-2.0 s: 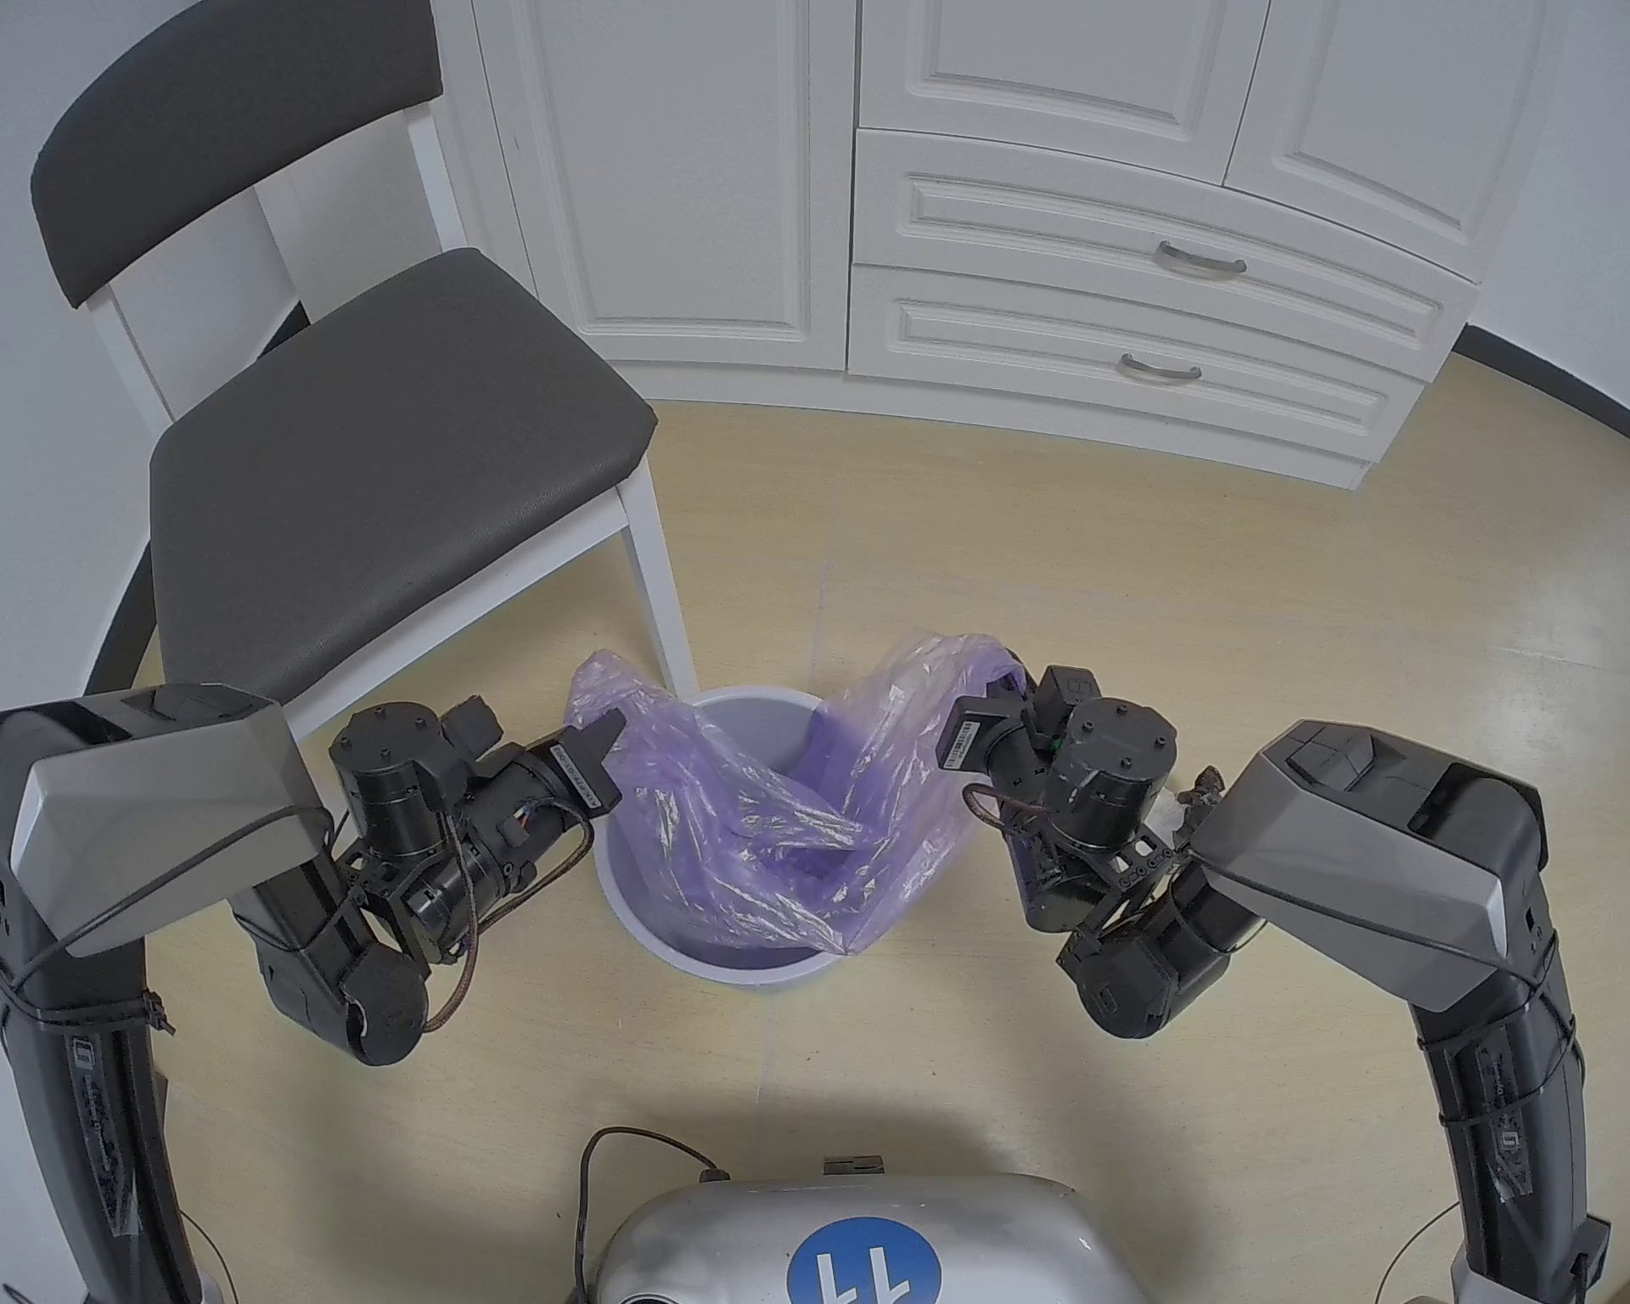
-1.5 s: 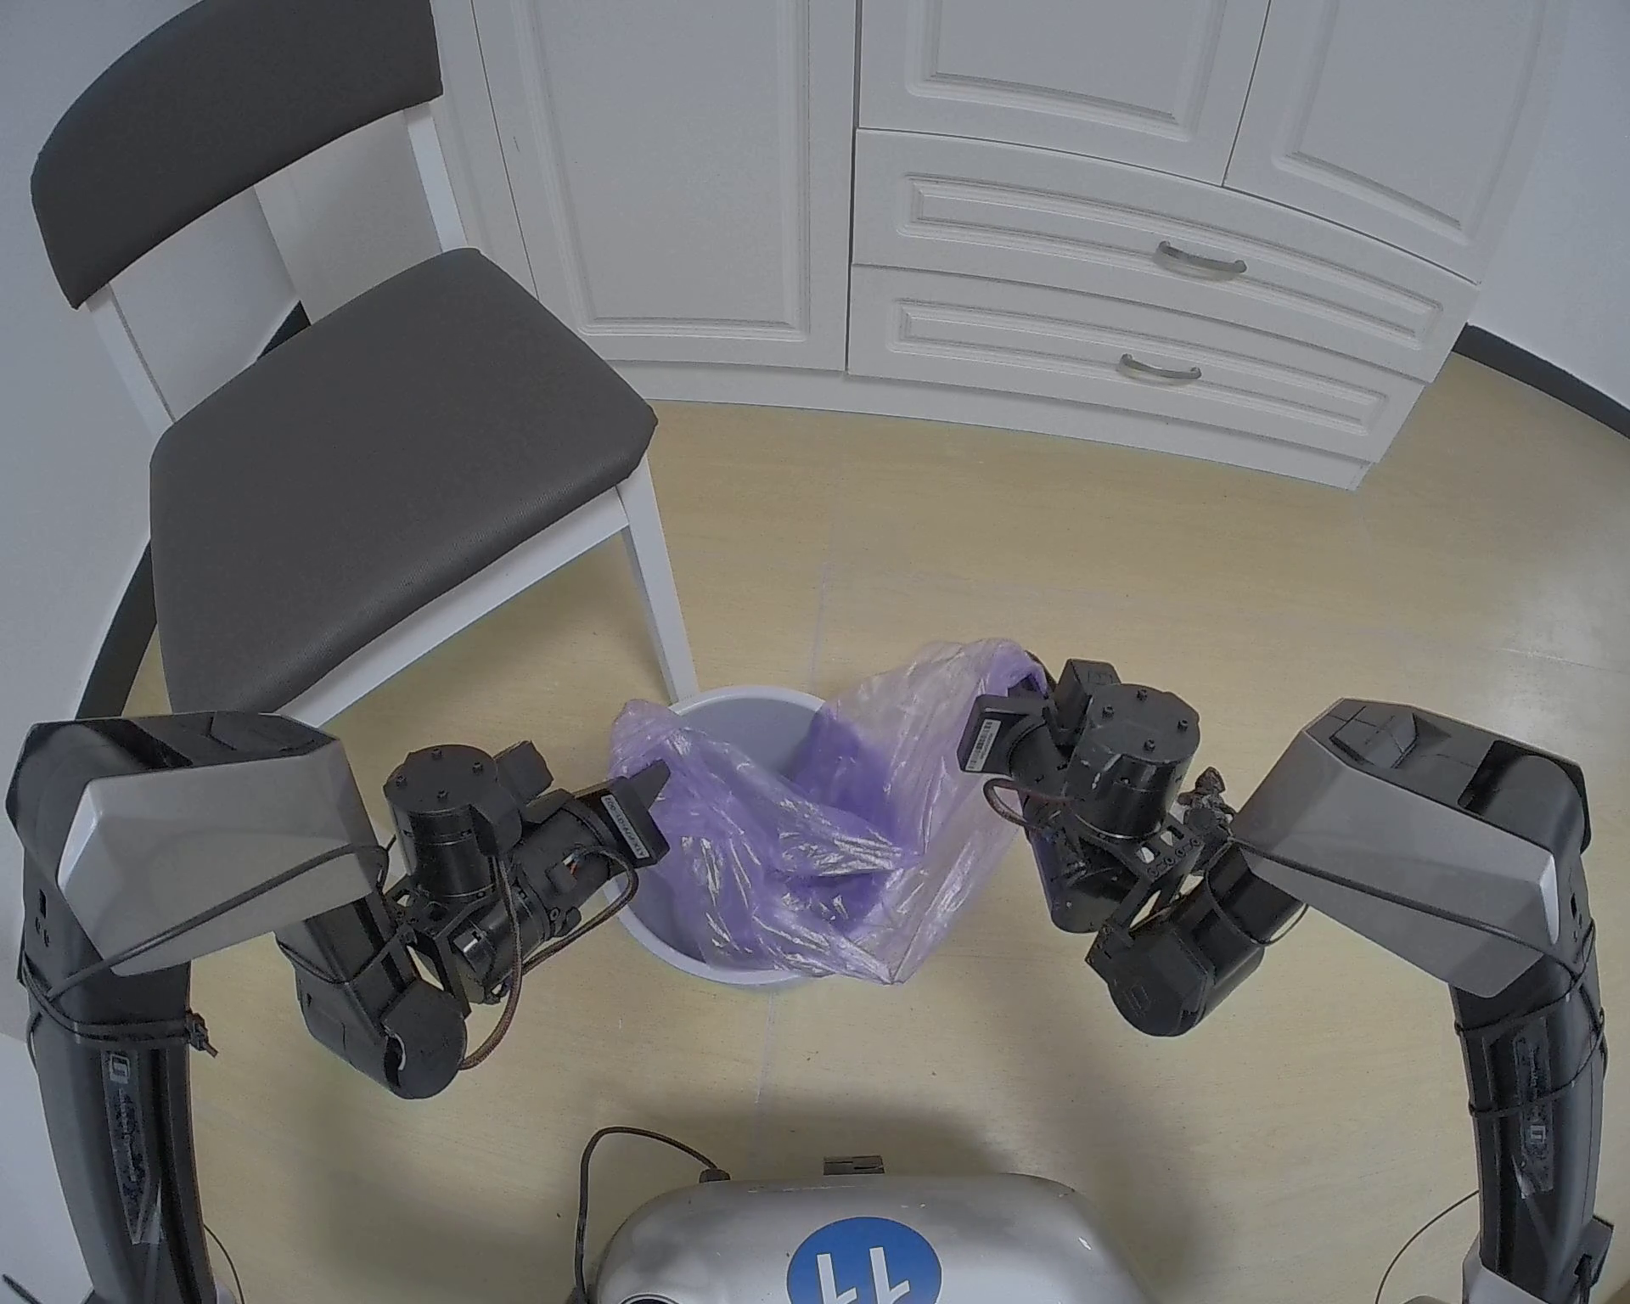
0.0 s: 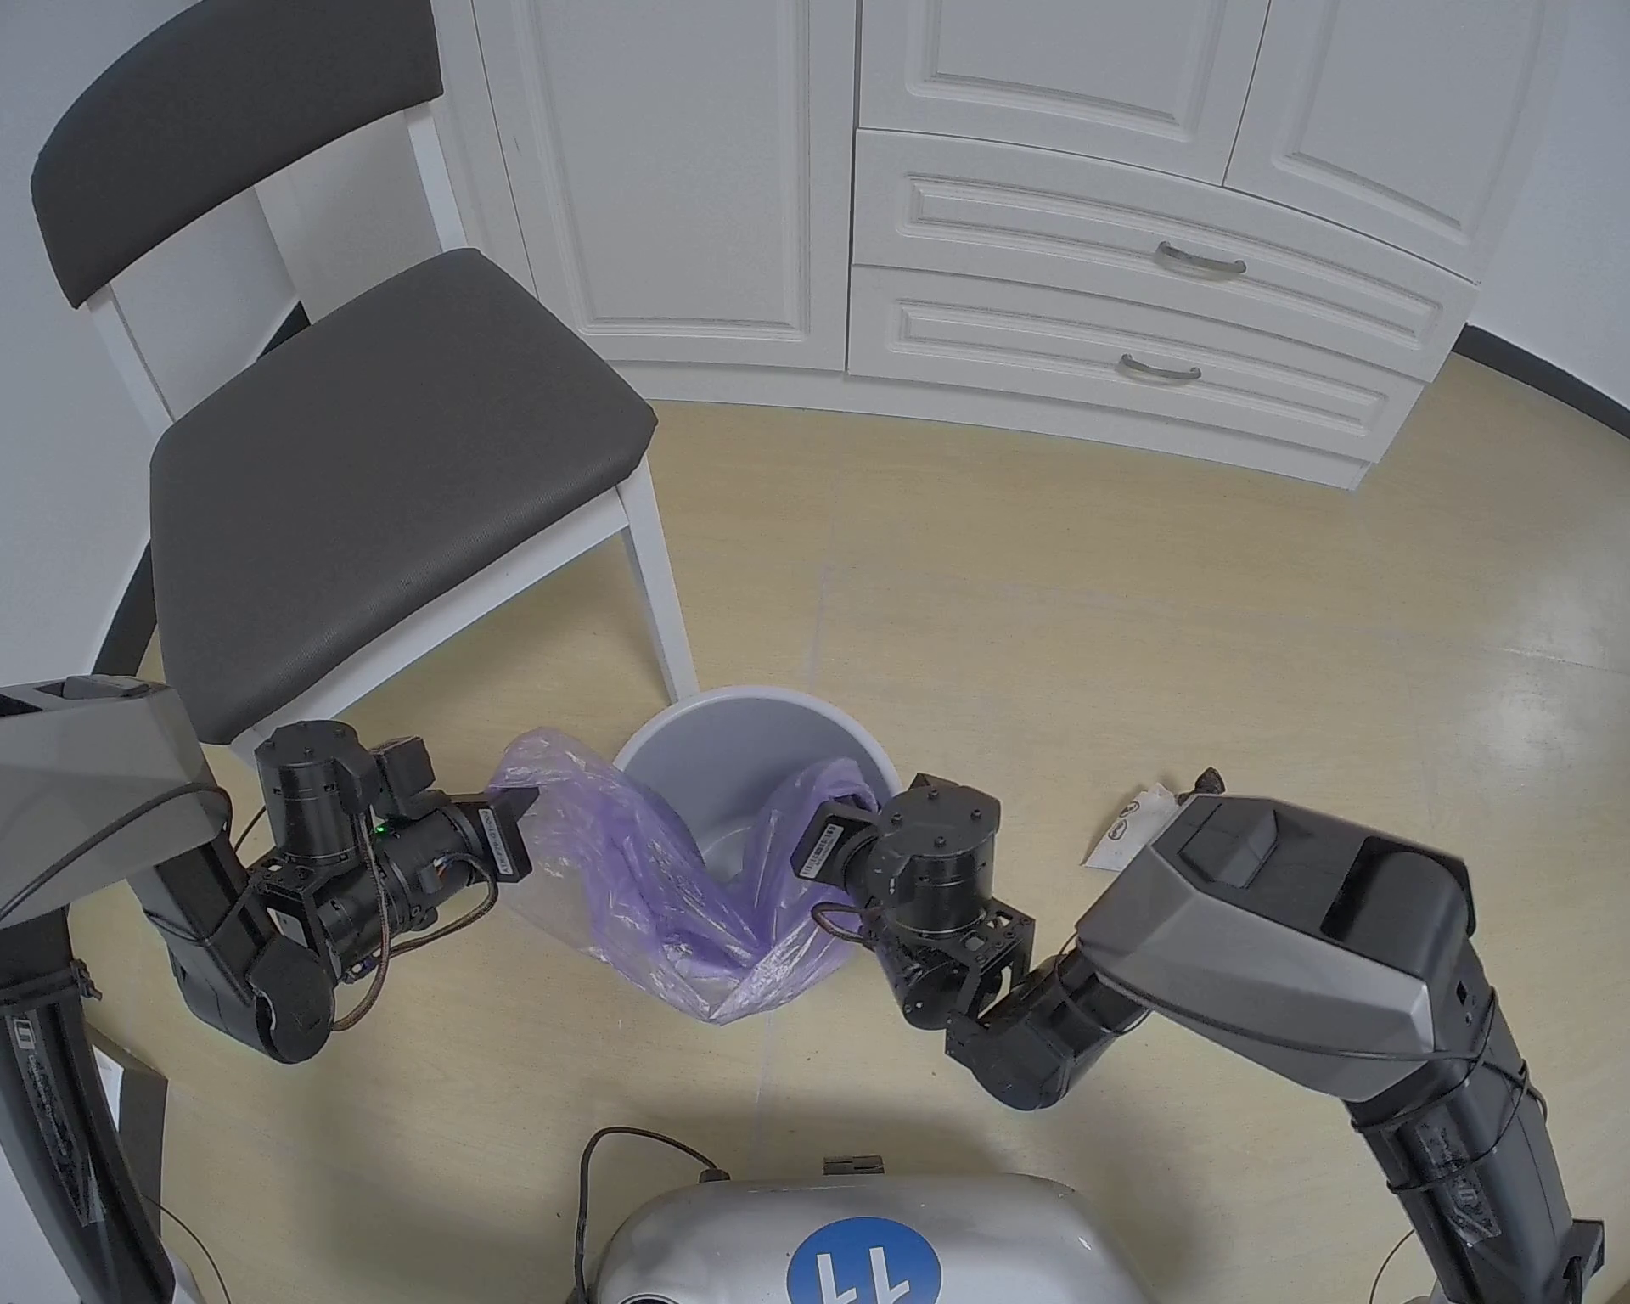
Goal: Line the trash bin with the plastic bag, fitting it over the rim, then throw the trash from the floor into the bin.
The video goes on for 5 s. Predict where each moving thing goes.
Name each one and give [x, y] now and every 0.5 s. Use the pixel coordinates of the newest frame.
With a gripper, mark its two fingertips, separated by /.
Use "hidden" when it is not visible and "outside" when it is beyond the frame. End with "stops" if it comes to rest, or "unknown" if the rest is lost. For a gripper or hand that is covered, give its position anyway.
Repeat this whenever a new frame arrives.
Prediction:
purple plastic bag: [693, 881] [737, 881] [774, 882] [784, 885] [792, 882] [798, 881] [800, 902] [777, 879] [764, 866] [773, 878] [782, 890]
robot's left gripper: [526, 787]/[532, 787] [532, 792]/[537, 792] [515, 804]/[520, 804] [492, 816]/[498, 817] [482, 857]/[487, 858] [470, 848]/[476, 850] [503, 900]/[508, 902] [527, 851]/[533, 852] [525, 811]/[530, 812] [526, 850]/[532, 851] [522, 850]/[528, 850]
robot's right gripper: [845, 787]/[851, 789] [987, 820]/[993, 819] [1052, 851]/[1058, 848] [1080, 871]/[1085, 868] [1104, 881]/[1110, 877] [1126, 864]/[1131, 860] [1108, 899]/[1114, 895] [1041, 836]/[1047, 834] [1025, 811]/[1031, 809] [1019, 865]/[1046, 853] [985, 918]/[1071, 865]

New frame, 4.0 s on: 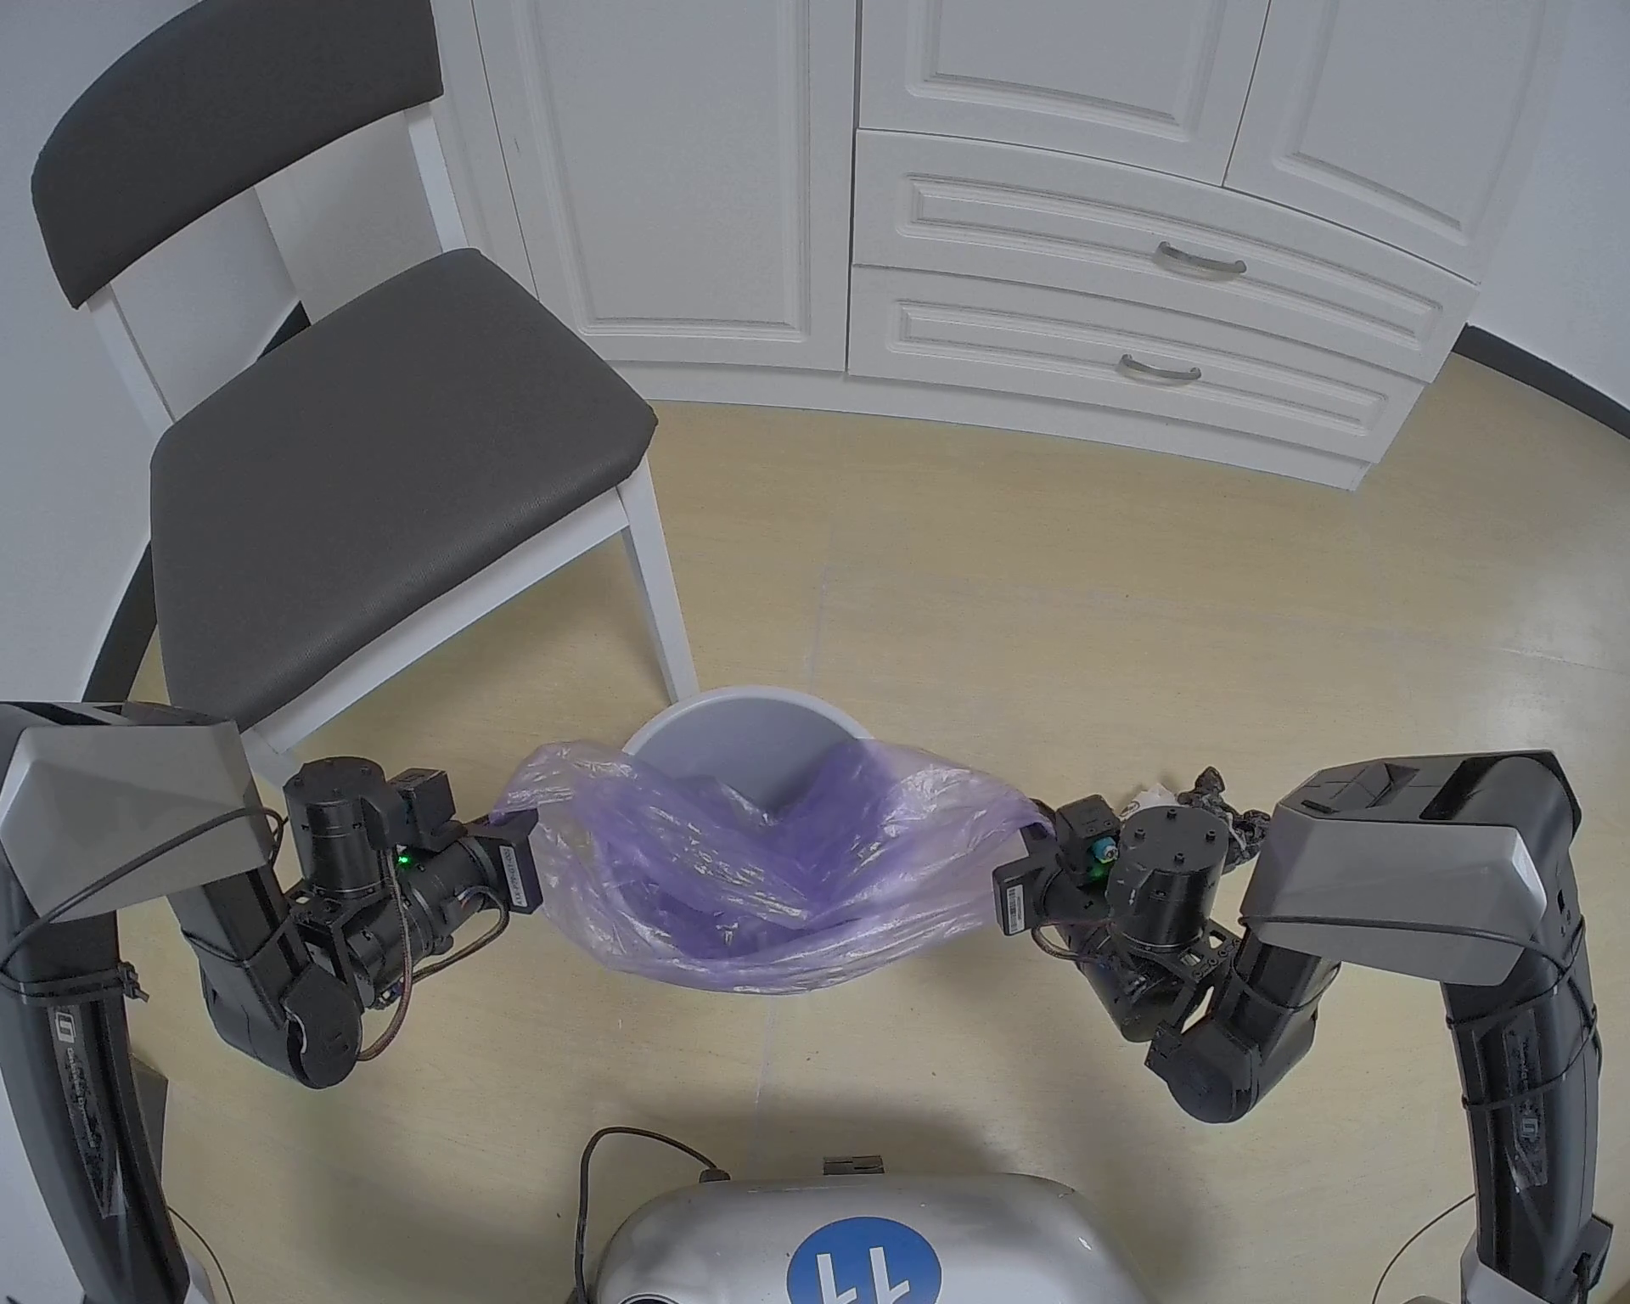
purple plastic bag: [764, 866] [773, 878] [782, 890] [791, 895] [797, 880] [797, 885] [794, 890] [790, 893] stops
robot's left gripper: [525, 811]/[530, 812] [526, 850]/[532, 851] [522, 850]/[528, 850] [518, 858]/[524, 859] [505, 854]/[511, 854] [501, 853]/[507, 853] [497, 841]/[503, 841] [481, 843]/[508, 849] [479, 869]/[569, 906] [445, 854]/[536, 893] [429, 828]/[521, 870]
robot's right gripper: [1025, 811]/[1031, 809] [1019, 865]/[1046, 853] [985, 918]/[1071, 865] [1061, 924]/[1123, 881] [1100, 908]/[1155, 866] [1098, 860]/[1170, 821] [991, 764]/[1106, 710] [856, 736]/[969, 626] [760, 877]/[858, 738] [751, 954]/[830, 819] [738, 934]/[811, 813]

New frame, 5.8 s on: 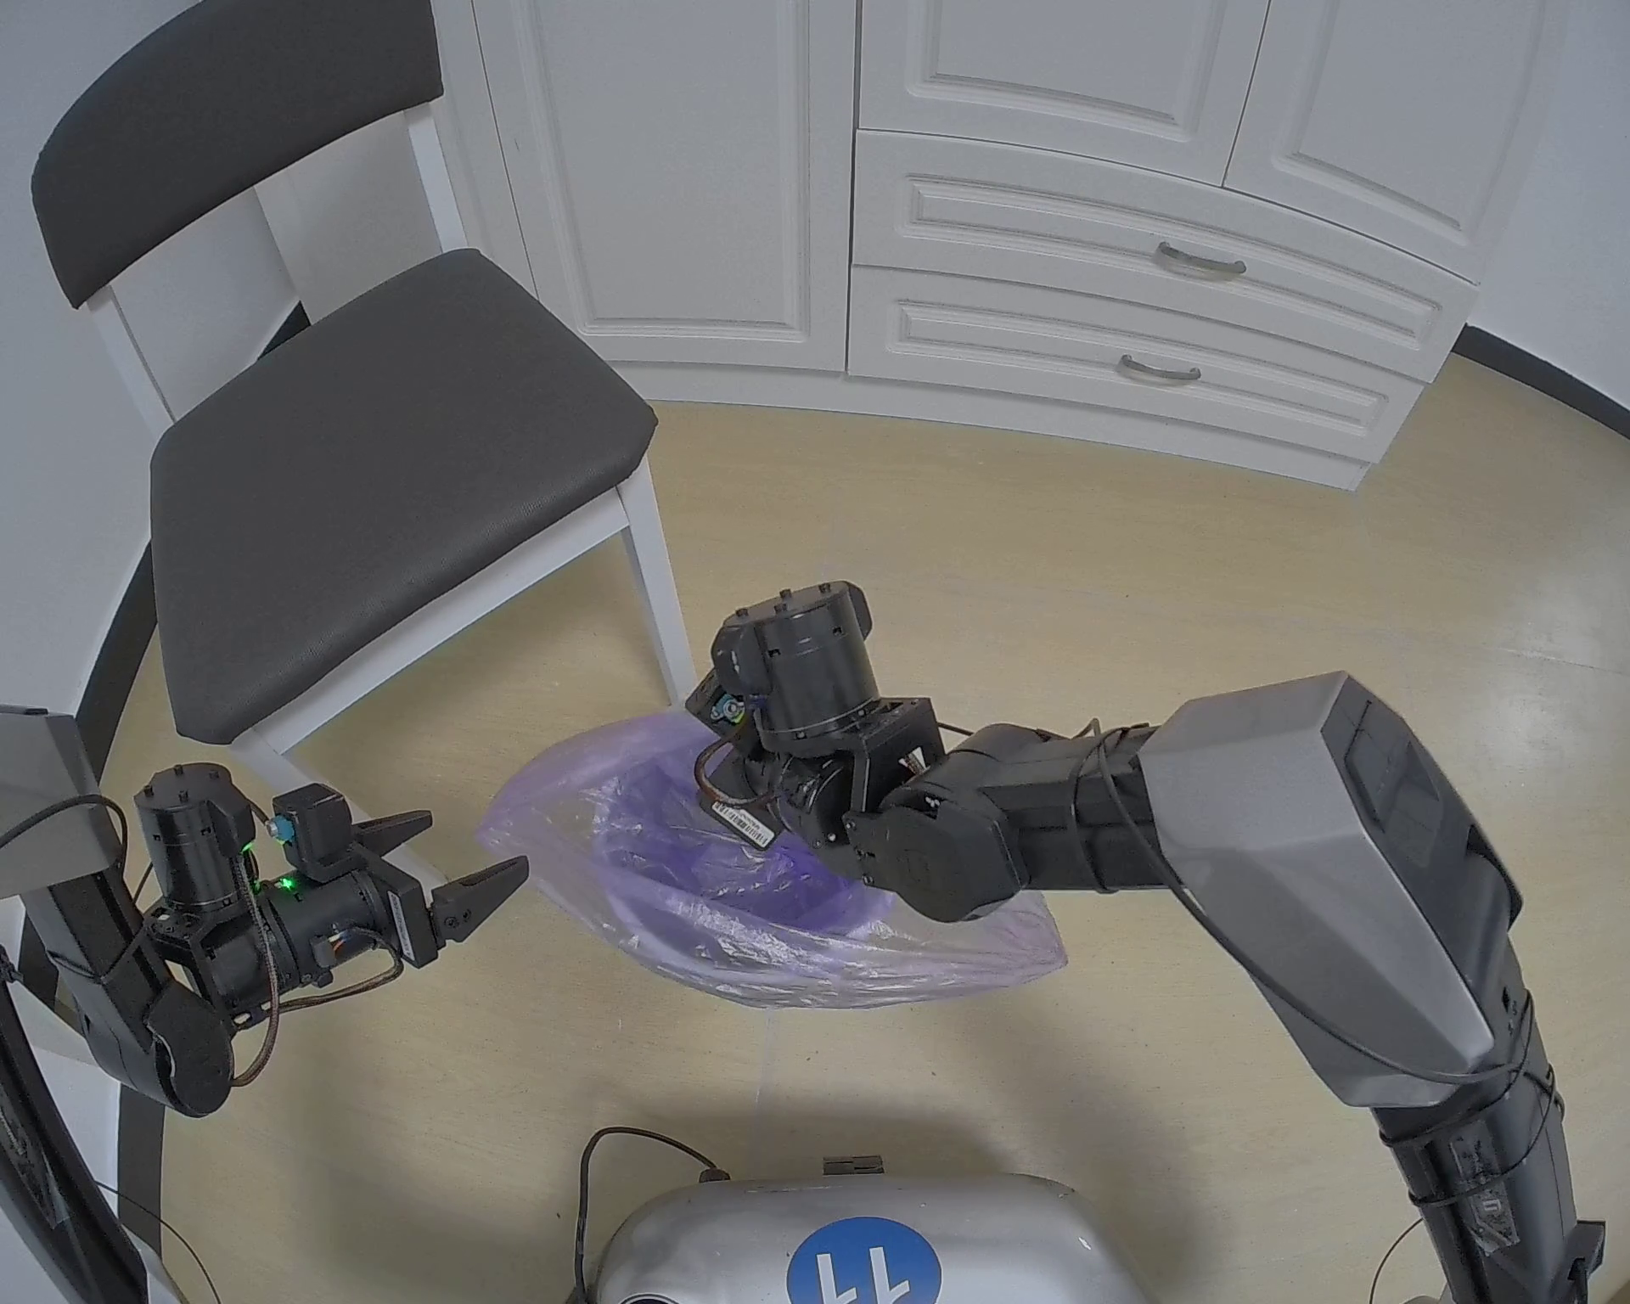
purple plastic bag: [764, 863] [767, 823] stops
robot's left gripper: [426, 820]/[519, 863] [430, 823]/[523, 865] [437, 831]/[530, 874] [441, 834]/[533, 877] [437, 822]/[531, 869] [475, 814]/[571, 853] [484, 805]/[582, 844] [516, 808]/[621, 820] [522, 713]/[646, 711] [527, 720]/[652, 734] [517, 751]/[634, 768]
robot's right gripper: [751, 729]/[756, 723] [802, 631]/[807, 627] [776, 625]/[815, 599] [677, 675]/[785, 576] [844, 862]/[983, 758] [945, 763]/[1100, 703] [913, 788]/[1059, 721] [879, 790]/[1018, 752] [887, 816]/[1023, 806] [859, 819]/[992, 819] [875, 821]/[1001, 825]

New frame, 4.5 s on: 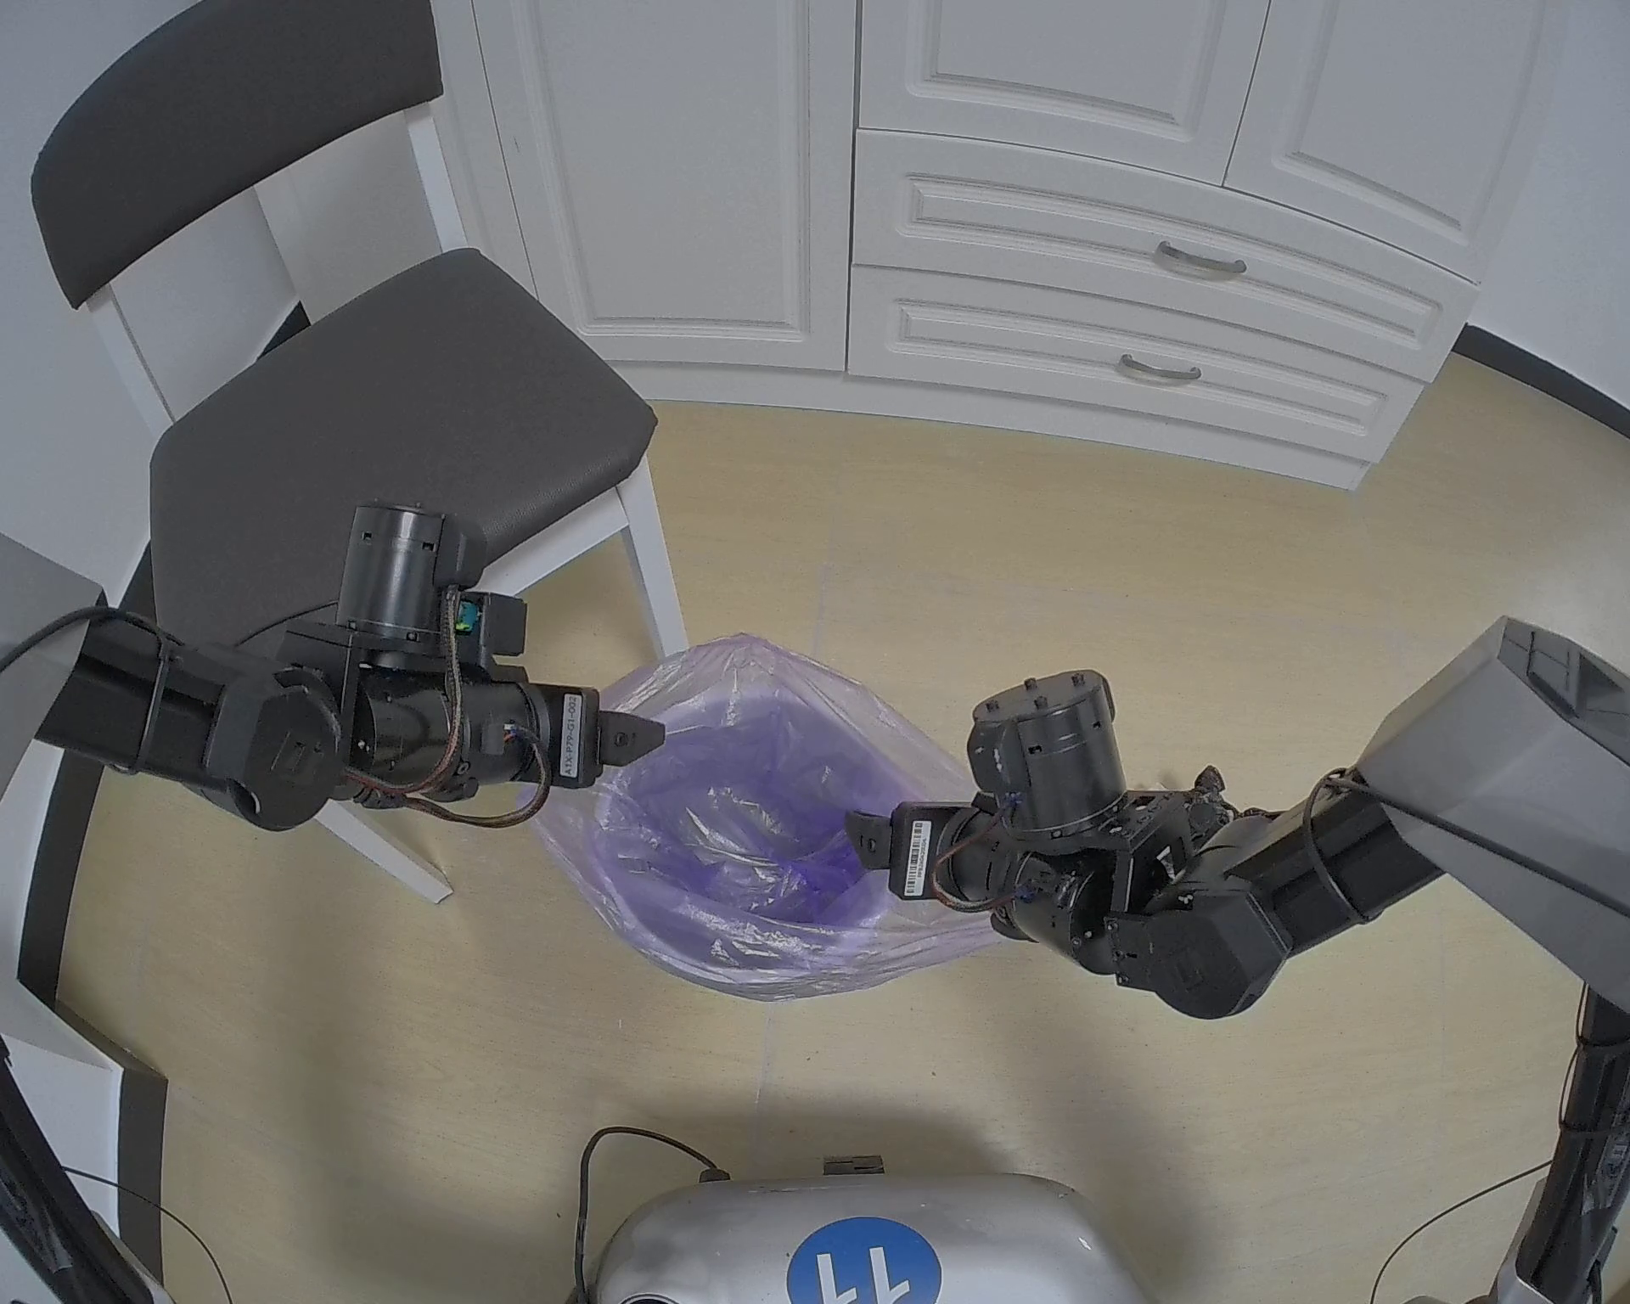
purple plastic bag: [762, 823] [764, 823] [775, 821] [777, 812] [772, 815] [774, 815] [772, 855] [771, 895] [769, 927] stops
round pale trash bin: [751, 835] [751, 835] [758, 835] [762, 835] [762, 835] [756, 835] [759, 861] [762, 886] [764, 907] stops
robot's left gripper: [527, 720]/[652, 734] [517, 751]/[634, 768] [510, 742]/[623, 749] [511, 720]/[621, 712] [502, 709]/[606, 691] [508, 727]/[608, 705] [510, 780]/[613, 765] [501, 776]/[609, 775] [500, 786]/[608, 790] [488, 803]/[598, 828] [487, 801]/[597, 826]
robot's right gripper: [859, 819]/[992, 819] [875, 821]/[1001, 825] [912, 765]/[1031, 783] [911, 706]/[1021, 744] [919, 707]/[1025, 746] [929, 712]/[1032, 751] [928, 715]/[1032, 753] [925, 709]/[1031, 748] [918, 760]/[1033, 783] [920, 1024]/[1035, 962] [869, 1056]/[984, 1001]

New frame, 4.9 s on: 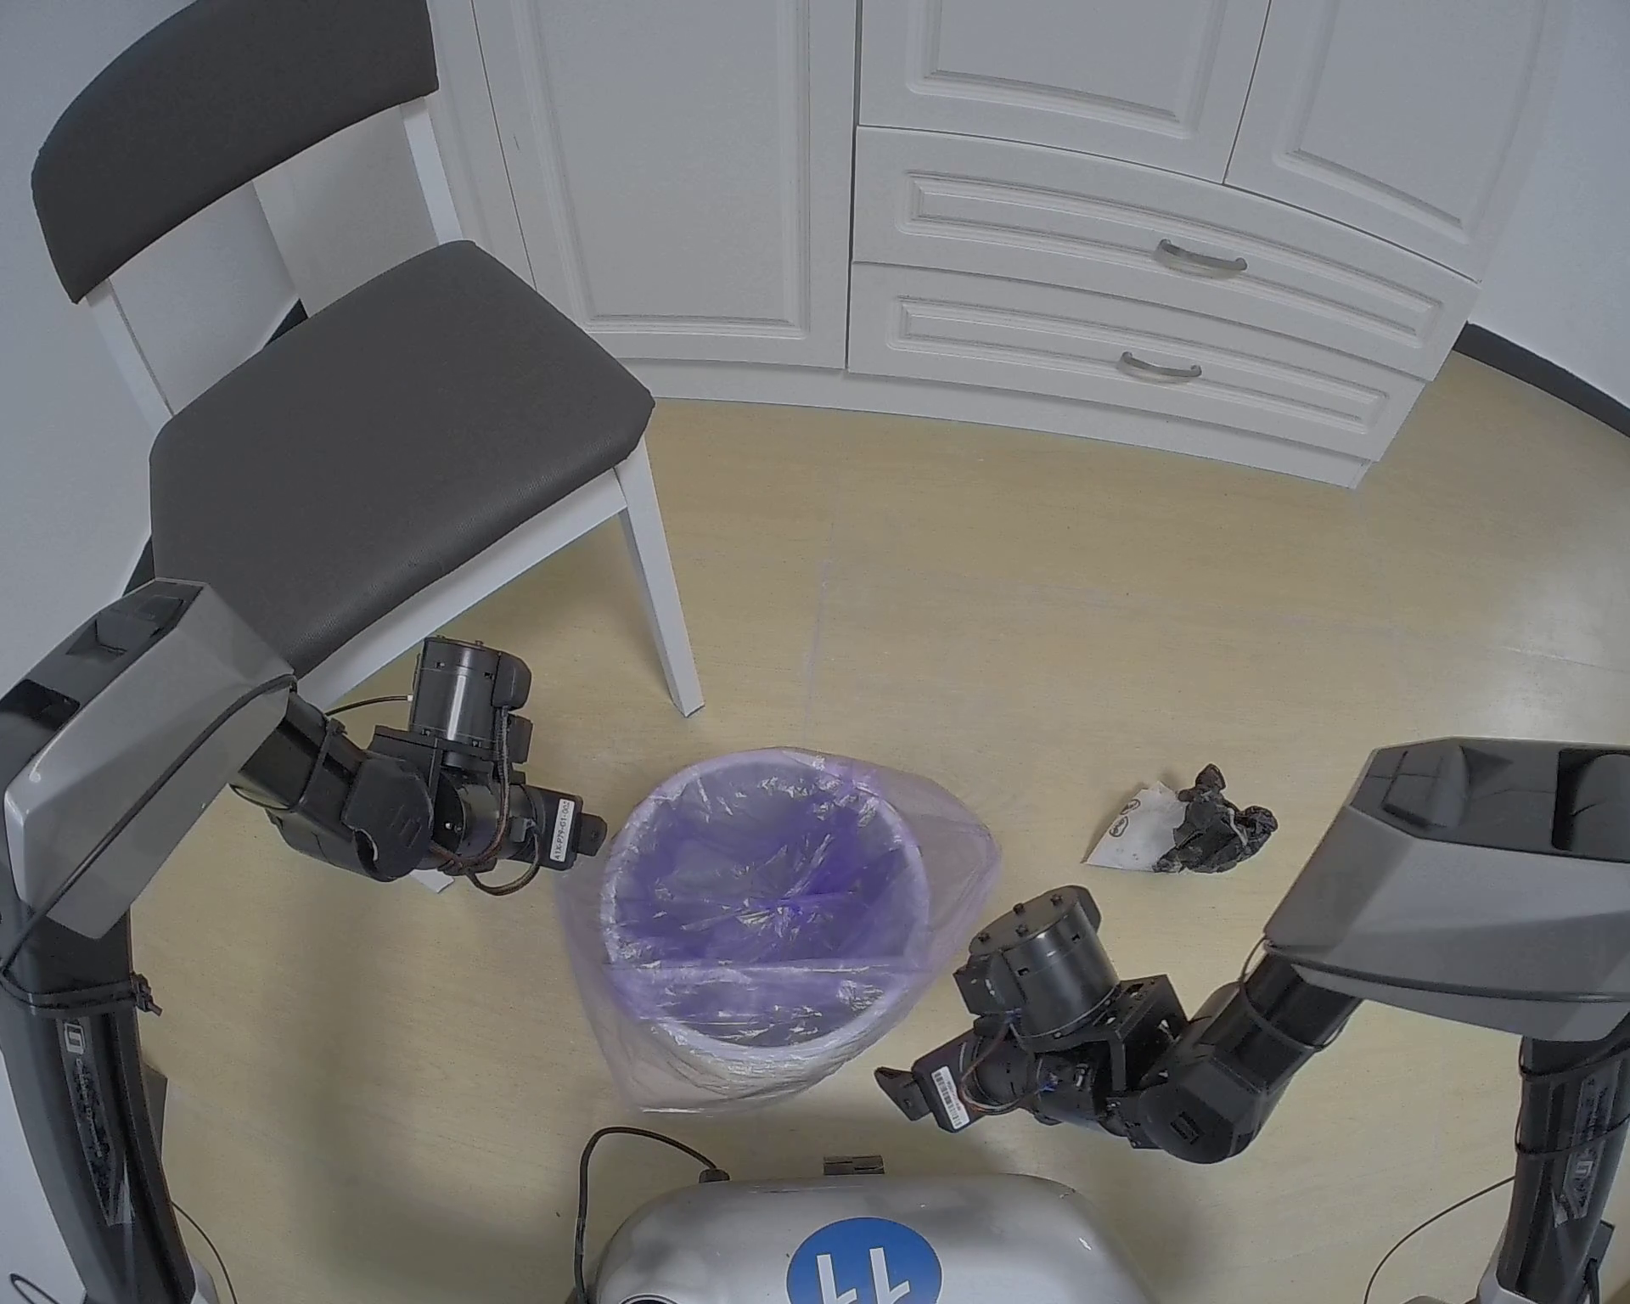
purple plastic bag: [769, 925] [776, 905] [781, 892] [784, 887] [781, 886] [766, 865] [769, 828] stops
round pale trash bin: [767, 909] [776, 885] [781, 871] [780, 871] [778, 871] [760, 845] [761, 802] [767, 786] stops
robot's left gripper: [487, 803]/[597, 828] [484, 798]/[595, 823] [489, 801]/[601, 827] [490, 795]/[604, 821] [488, 791]/[602, 817] [484, 786]/[598, 811] [486, 782]/[601, 806] [479, 772]/[595, 796] [490, 755]/[606, 779] [474, 684]/[591, 715] [426, 630]/[552, 666]
robot's right gripper: [888, 1073]/[1000, 1008] [917, 921]/[1031, 900] [949, 815]/[1057, 825] [934, 744]/[1033, 781] [978, 930]/[1087, 897] [896, 880]/[1010, 866] [924, 751]/[1029, 776] [961, 709]/[1071, 728] [939, 761]/[1063, 728] [791, 790]/[920, 729] [826, 789]/[937, 722]

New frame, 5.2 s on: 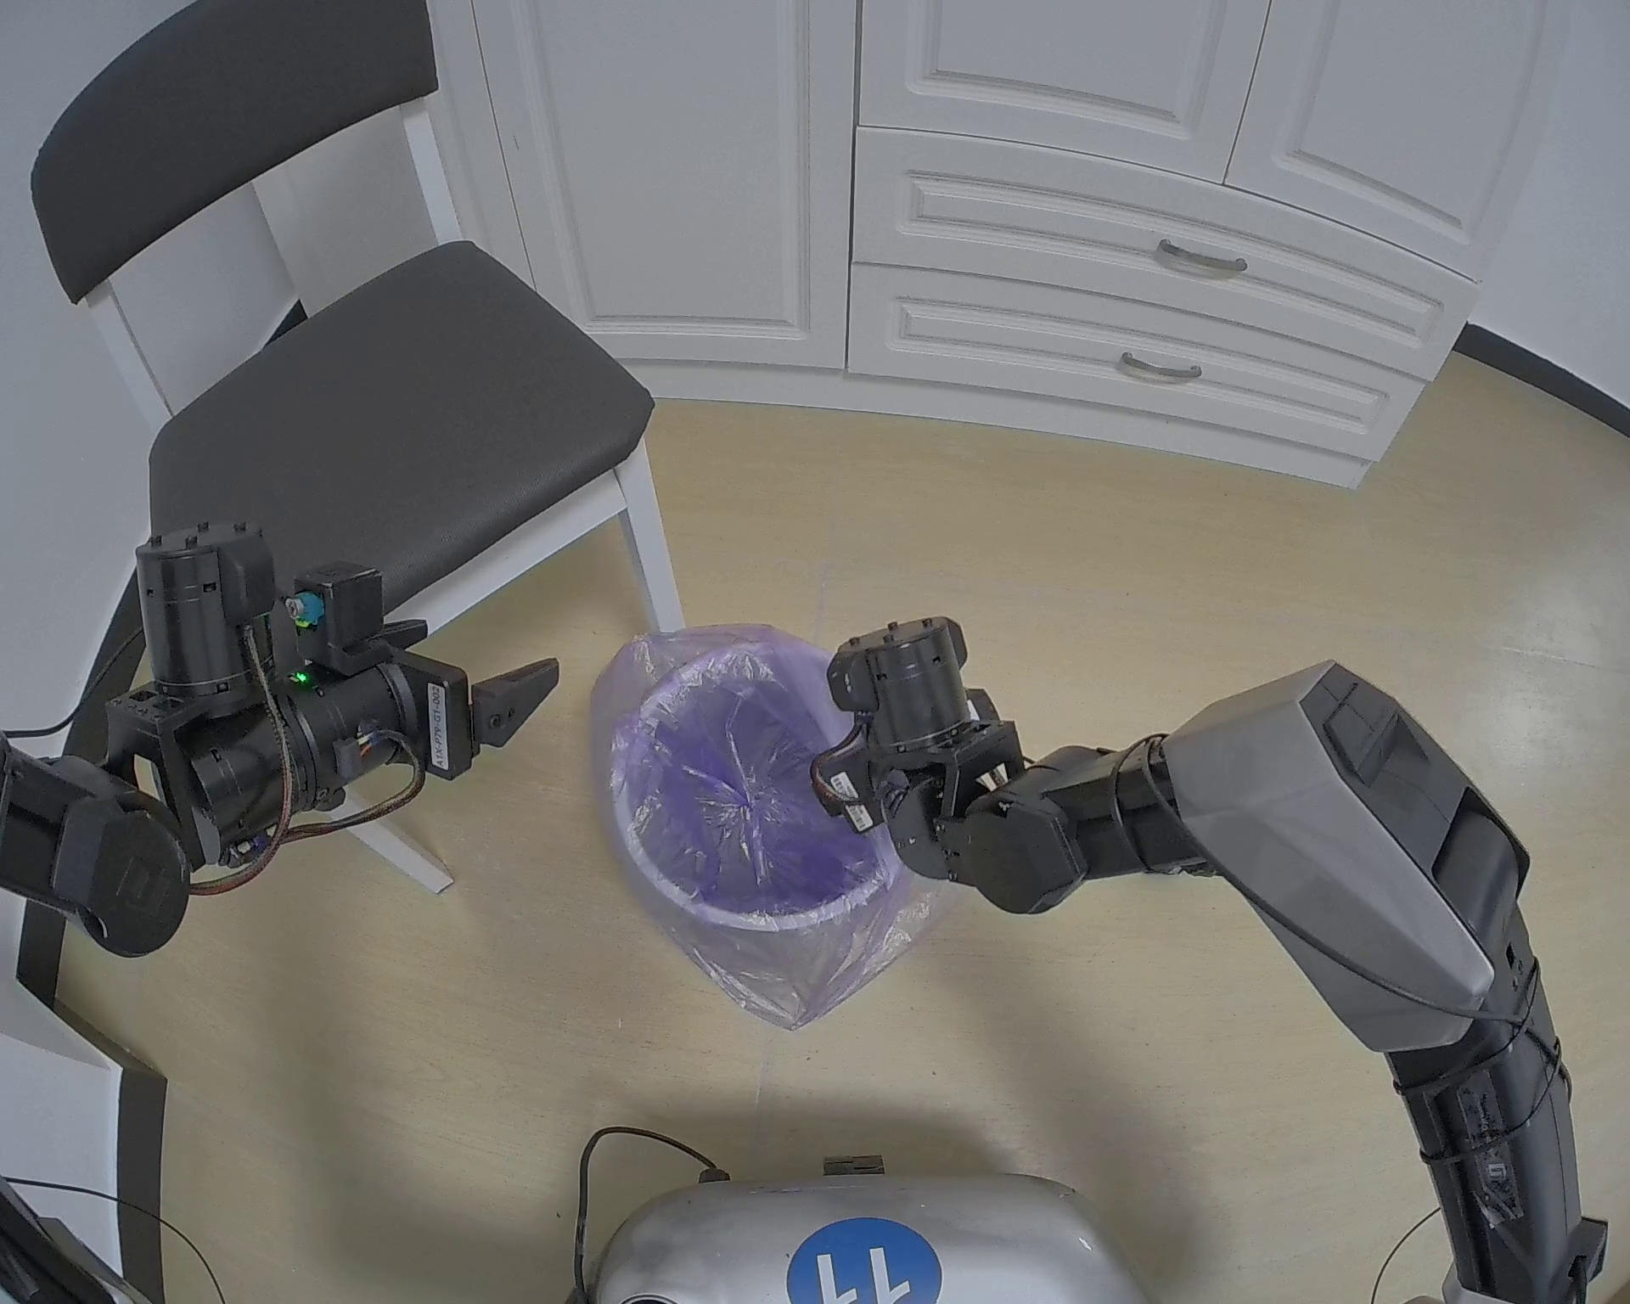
robot's left gripper: [423, 631]/[549, 667] [427, 636]/[553, 674] [430, 639]/[556, 677] [435, 647]/[561, 685] [447, 664]/[570, 702] [465, 710]/[583, 744] [451, 751]/[571, 776] [459, 772]/[577, 796] [466, 749]/[581, 756] [491, 757]/[599, 751] [519, 807]/[621, 799]
robot's right gripper: [840, 762]/[952, 699] [908, 659]/[1020, 609] [948, 662]/[1055, 618] [929, 710]/[1036, 672] [936, 711]/[1042, 674] [944, 731]/[1066, 722] [939, 770]/[1051, 793] [935, 860]/[1040, 879] [936, 865]/[1043, 883] [935, 804]/[1052, 809] [934, 786]/[1053, 793]

